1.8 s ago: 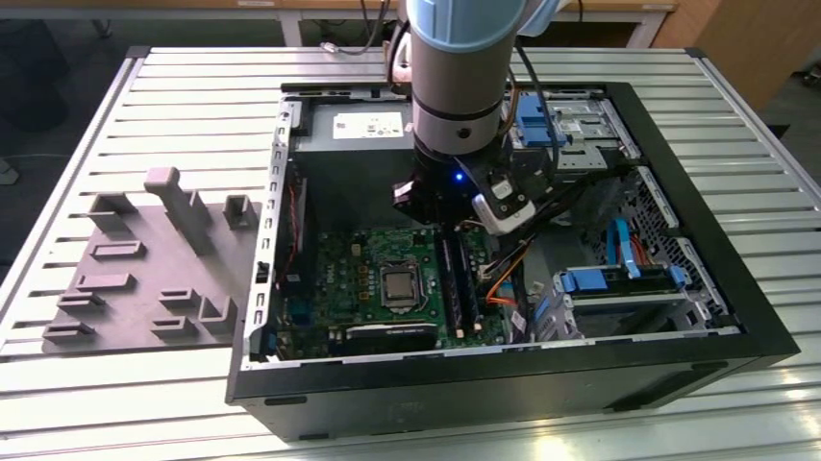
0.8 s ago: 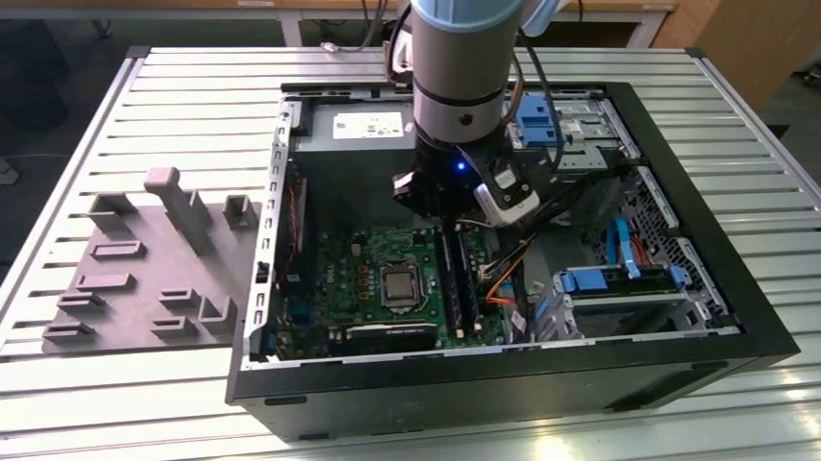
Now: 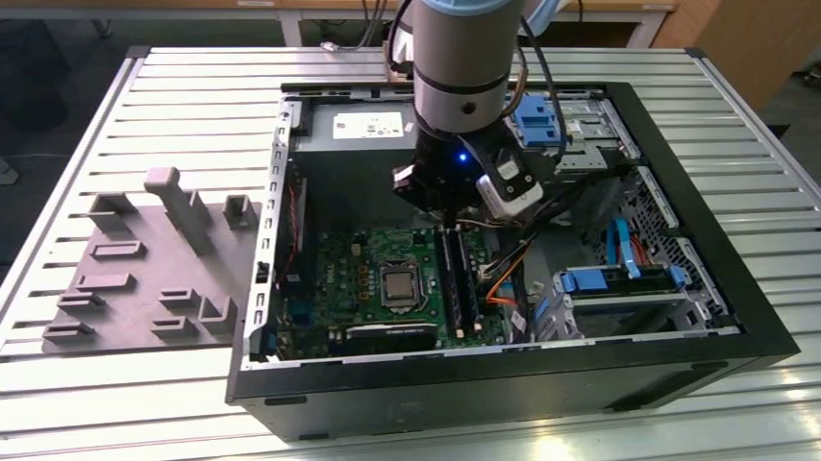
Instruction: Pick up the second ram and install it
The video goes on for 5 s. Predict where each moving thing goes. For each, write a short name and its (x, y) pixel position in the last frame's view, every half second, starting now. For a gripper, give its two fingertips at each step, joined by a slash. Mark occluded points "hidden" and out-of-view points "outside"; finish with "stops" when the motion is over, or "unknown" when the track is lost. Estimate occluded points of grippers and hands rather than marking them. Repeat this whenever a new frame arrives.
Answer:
gripper: (450, 225)/(449, 225) (450, 225)/(449, 225) (450, 227)/(450, 227) (451, 232)/(451, 232) (452, 237)/(451, 237) (453, 241)/(452, 241) (453, 245)/(453, 245) (454, 249)/(454, 249) (455, 253)/(454, 253) (455, 257)/(455, 257) (456, 260)/(456, 260)

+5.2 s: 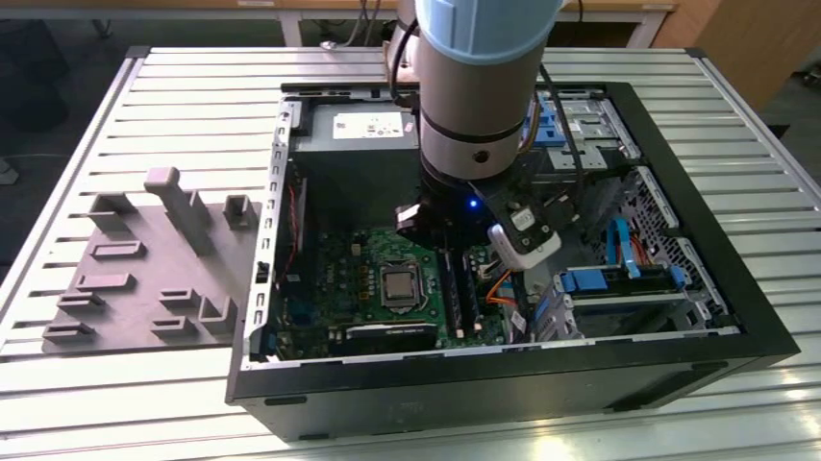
gripper: (456, 262)/(456, 262) (457, 265)/(456, 265) (457, 268)/(457, 268) (458, 270)/(457, 270) (459, 275)/(458, 275) (459, 279)/(459, 279) (460, 283)/(459, 283) (460, 288)/(460, 288) (461, 293)/(460, 293) stops

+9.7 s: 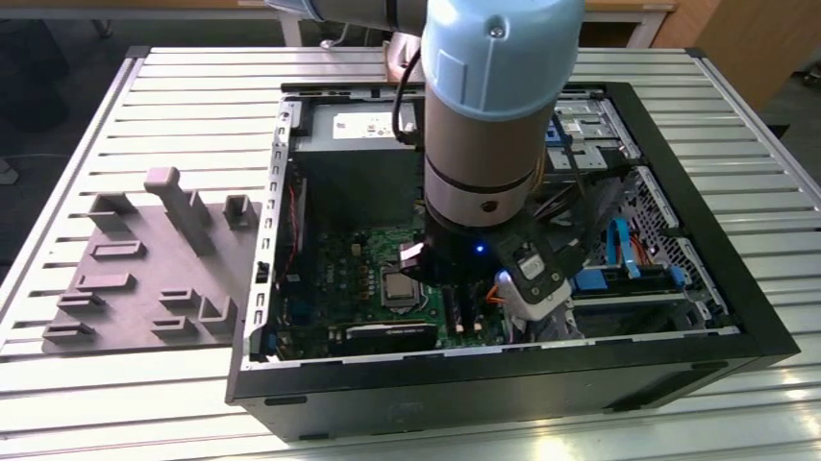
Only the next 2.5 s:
gripper: (460, 296)/(460, 296) (461, 292)/(461, 292) (462, 289)/(461, 289) (462, 289)/(461, 289) (461, 285)/(461, 285) (460, 277)/(459, 277)

